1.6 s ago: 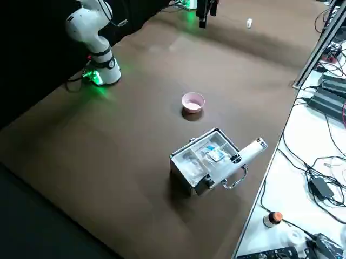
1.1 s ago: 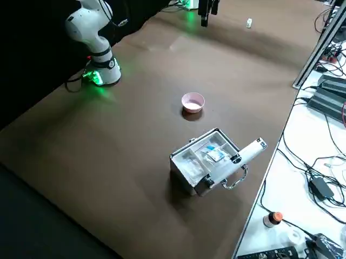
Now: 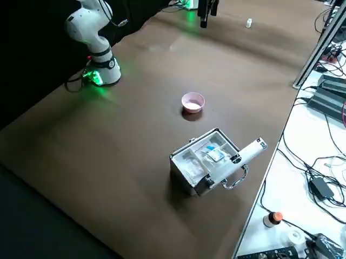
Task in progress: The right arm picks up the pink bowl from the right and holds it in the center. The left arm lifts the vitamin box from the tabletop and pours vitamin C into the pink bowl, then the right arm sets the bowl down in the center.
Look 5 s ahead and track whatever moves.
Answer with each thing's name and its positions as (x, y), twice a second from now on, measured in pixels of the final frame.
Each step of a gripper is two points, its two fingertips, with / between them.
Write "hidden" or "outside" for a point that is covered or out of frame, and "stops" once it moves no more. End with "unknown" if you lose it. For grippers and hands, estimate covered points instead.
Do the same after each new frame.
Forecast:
pink bowl: (193, 103) (193, 103) (193, 103) (193, 103) (193, 103) (193, 103) (193, 103) (193, 103) (193, 103) (193, 103) (203, 89)
robot's left gripper: outside outside outside outside outside/(273, 3) (253, 6)/(263, 11) (251, 12)/(261, 16) (250, 17)/(261, 21) (249, 19)/(259, 23) (248, 20)/(258, 24) (249, 22)/(254, 24)
robot's right gripper: (204, 28)/(213, 17) (206, 53)/(214, 41) (204, 78)/(212, 66) (193, 107)/(202, 96) (189, 109)/(196, 100) (187, 109)/(191, 103) (186, 110)/(188, 107) (186, 109)/(187, 108) (187, 108)/(187, 108) (187, 108)/(188, 107) (194, 97)/(194, 96)

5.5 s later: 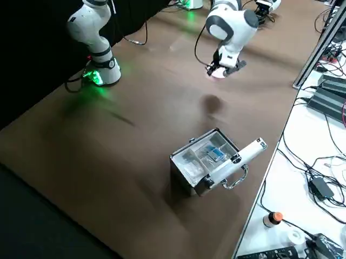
pink bowl: (217, 71) (223, 57) (228, 43) (233, 31) (235, 27) (238, 23) (240, 19) stops
small white vitamin bottle: hidden hidden hidden (265, 4) (263, 5) (261, 6) (260, 6) (258, 8) (257, 9) stops
robot's left gripper: (250, 23)/(254, 24) (256, 18)/(260, 19) (263, 5)/(267, 6) (264, 3)/(268, 4) (263, 2)/(267, 3) (260, 6)/(264, 6) (261, 8)/(264, 9) (262, 8)/(265, 9) (259, 10)/(260, 11) (258, 11)/(258, 12) (256, 10)/(256, 12)
robot's right gripper: (208, 75)/(209, 75) (218, 55)/(218, 55) (223, 32)/(223, 32) (225, 24)/(226, 25) (228, 18)/(229, 18) (231, 15)/(231, 15) (232, 13)/(232, 14) stops

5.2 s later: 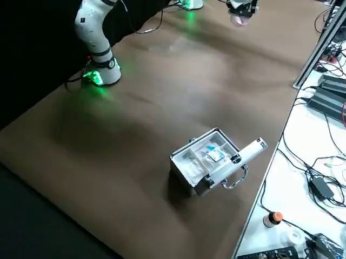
small white vitamin bottle: (255, 10) (254, 8) (254, 7) (254, 6) (255, 5) (256, 4) stops
robot's left gripper: (256, 9)/(255, 10) (258, 8)/(257, 10) (257, 7)/(256, 9) (256, 5)/(254, 7) (256, 5)/(254, 7) (259, 3)/(257, 5) (260, 0)/(258, 2) outside/(257, 2) (260, 1)/(257, 3) stops

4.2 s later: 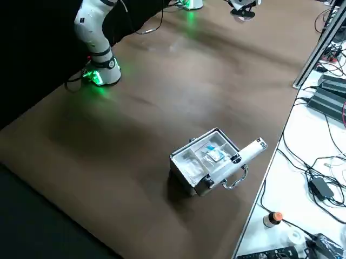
pink bowl: (243, 15) (243, 15) (243, 15) (243, 16) (240, 25) (238, 34) (237, 41) (237, 47) (236, 53) (235, 53) (233, 54)
small white vitamin bottle: (257, 3) (257, 3) (257, 3) (257, 3) hidden hidden hidden hidden (264, 8) (260, 14) (256, 21)
robot's left gripper: (260, 1)/(257, 3) (261, 2)/(257, 4) (257, 5)/(255, 6) (257, 0)/(257, 1) outside outside outside (264, 1)/(269, 2) (263, 6)/(268, 8) (256, 14)/(261, 15) (255, 19)/(259, 20)
robot's right gripper: (235, 9)/(235, 9) (235, 8)/(235, 9) (235, 8)/(235, 8) (235, 9)/(235, 9) (234, 13)/(235, 13) (231, 27)/(231, 28) (227, 41)/(227, 41) (230, 46)/(230, 46) (228, 49)/(229, 49) (227, 50)/(228, 50) (226, 51)/(228, 52)

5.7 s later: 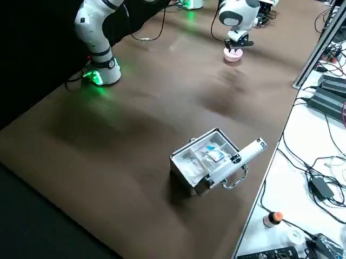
robot's left gripper: (254, 21)/(259, 23) (256, 18)/(266, 21) (266, 6)/(277, 8) outside outside outside outside outside outside outside outside
robot's right gripper: (229, 51)/(235, 51) (238, 46)/(244, 45) (239, 39)/(247, 35) (226, 41)/(234, 37) (211, 43)/(219, 37) (198, 35)/(207, 27) (199, 34)/(212, 22) (200, 33)/(213, 21) (189, 21)/(203, 10) (184, 21)/(198, 10) (185, 21)/(199, 10)

